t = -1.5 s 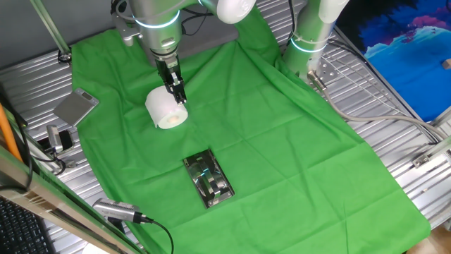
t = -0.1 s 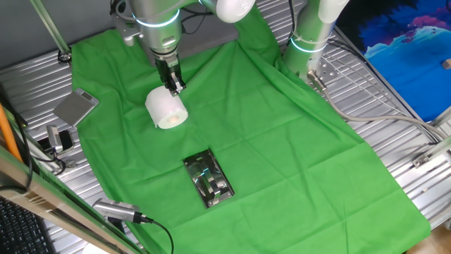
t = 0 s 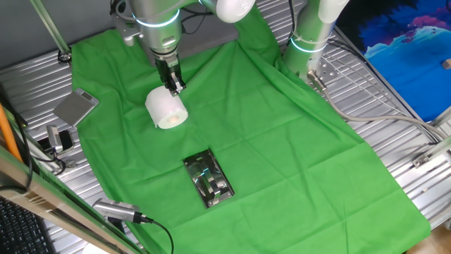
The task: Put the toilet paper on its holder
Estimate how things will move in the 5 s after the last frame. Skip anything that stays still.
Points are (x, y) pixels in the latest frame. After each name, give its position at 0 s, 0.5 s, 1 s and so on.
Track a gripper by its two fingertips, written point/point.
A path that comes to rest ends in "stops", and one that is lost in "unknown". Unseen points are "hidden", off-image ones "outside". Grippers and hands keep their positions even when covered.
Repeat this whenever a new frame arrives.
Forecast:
gripper: (175, 95)/(174, 93) (174, 94)/(174, 94) (174, 93)/(174, 93) (175, 93)/(175, 93) (173, 93)/(169, 94) (167, 90)/(157, 95) (166, 83)/(142, 99) (168, 85)/(142, 101) (177, 90)/(148, 100) (181, 92)/(153, 103) (182, 93)/(153, 103)

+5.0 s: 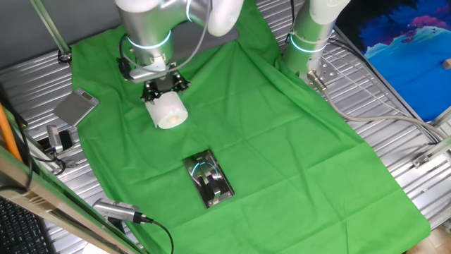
white toilet paper roll: (166, 107) (166, 107) (166, 107) (166, 107) (167, 107) (169, 108) (169, 108) (170, 107) (171, 112) (175, 125) (177, 132)
gripper: (182, 94)/(153, 103) (179, 95)/(157, 103) (179, 92)/(152, 103) (175, 94)/(149, 107) (176, 95)/(150, 107) (177, 97)/(152, 109) (176, 98)/(153, 107) (176, 95)/(154, 104) (179, 100)/(156, 108) (183, 114)/(160, 122) (185, 121)/(162, 130)

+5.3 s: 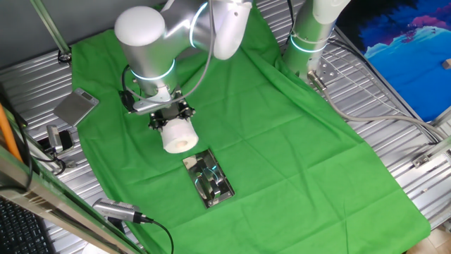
white toilet paper roll: (178, 133) (178, 133) (178, 132) (178, 132) (180, 135) (185, 137) (189, 143) (190, 145) (191, 147) (193, 150) (194, 153)
gripper: (185, 121)/(162, 129) (185, 121)/(162, 129) (186, 120)/(163, 129) (185, 120)/(163, 130) (188, 123)/(166, 134) (193, 125)/(171, 135) (196, 129)/(174, 139) (198, 132)/(175, 142) (199, 134)/(176, 143) (200, 137)/(178, 146) (202, 141)/(179, 150)

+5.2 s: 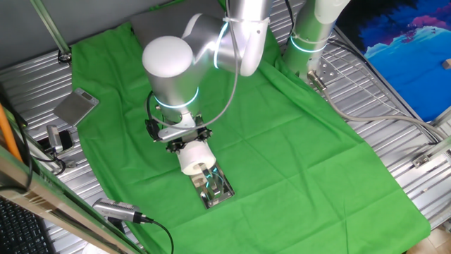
white toilet paper roll: (195, 154) (197, 159) (199, 164) (201, 165) (202, 167) (202, 168) (203, 168) (203, 168) (205, 169) (209, 172) (211, 175)
gripper: (203, 142)/(180, 151) (205, 146)/(182, 155) (209, 152)/(185, 162) (210, 155)/(186, 165) (210, 154)/(187, 165) (210, 154)/(187, 165) (209, 154)/(187, 166) (209, 153)/(188, 166) (211, 155)/(189, 167) (216, 158)/(194, 170) (219, 162)/(196, 173)

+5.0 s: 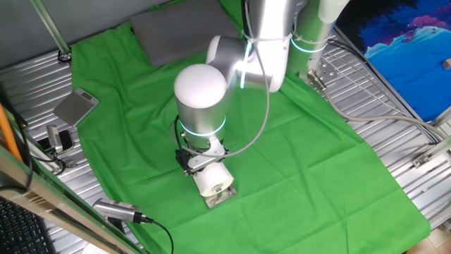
gripper: (219, 162)/(196, 173) (221, 166)/(198, 177) (221, 167)/(199, 178) (221, 166)/(199, 179) (223, 164)/(196, 180) (222, 164)/(197, 180) (219, 165)/(197, 178) (221, 163)/(194, 179) (218, 158)/(191, 175) (211, 148)/(185, 167) (201, 138)/(177, 158)

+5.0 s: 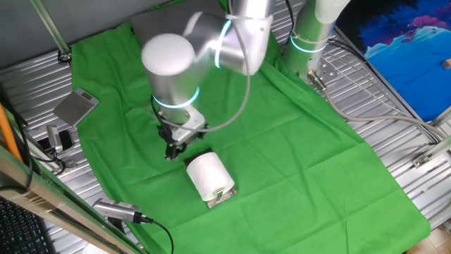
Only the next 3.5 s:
gripper: (199, 136)/(175, 156) (188, 127)/(167, 149) (190, 129)/(166, 148) (192, 131)/(164, 145) (184, 122)/(157, 135) (170, 109)/(145, 125) (168, 106)/(143, 122) (168, 108)/(141, 120)

